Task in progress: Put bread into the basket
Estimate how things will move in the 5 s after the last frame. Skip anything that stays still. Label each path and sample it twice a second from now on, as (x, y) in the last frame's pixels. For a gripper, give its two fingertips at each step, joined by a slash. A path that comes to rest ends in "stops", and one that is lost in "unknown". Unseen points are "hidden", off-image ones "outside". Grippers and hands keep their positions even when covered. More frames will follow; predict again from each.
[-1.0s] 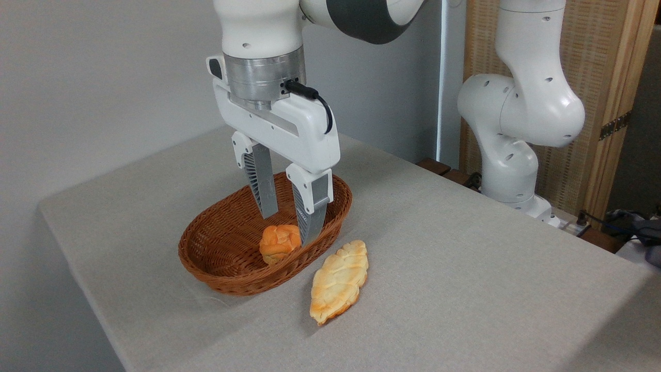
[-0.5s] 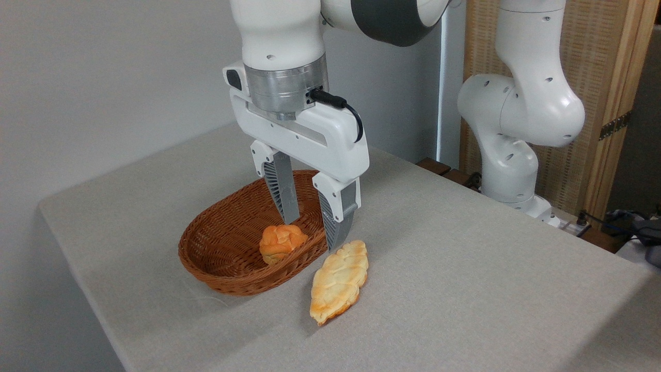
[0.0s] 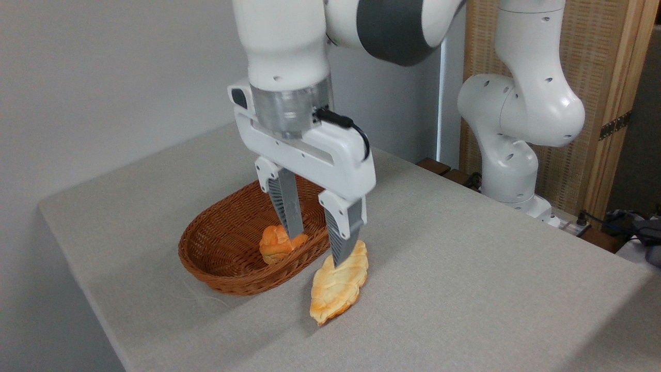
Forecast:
long pale yellow bread: (340, 280) (340, 280) (340, 280) (340, 280) (340, 280) (340, 280) (341, 283) (343, 286) (345, 290) (320, 261) (288, 223)
white gripper with grey fingers: (293, 239)/(338, 267) (297, 277)/(347, 304) (296, 305)/(350, 325) (297, 312)/(350, 328) (303, 310)/(351, 325) (308, 308)/(353, 322) (310, 308)/(350, 322) (313, 307)/(346, 323) (315, 307)/(342, 324) (290, 274)/(314, 292) (258, 233)/(279, 251)

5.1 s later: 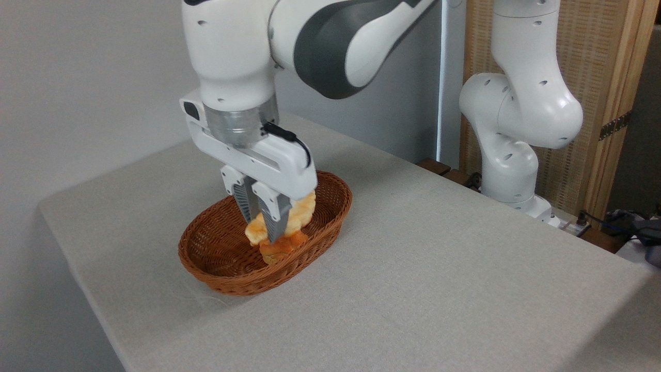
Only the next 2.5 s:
long pale yellow bread: (282, 216) (279, 210) (280, 230) stops
white gripper with grey fingers: (252, 224)/(273, 243) (249, 219)/(270, 238) (243, 221)/(278, 246) (256, 237)/(304, 262) (256, 235)/(299, 262) (256, 234)/(295, 261)

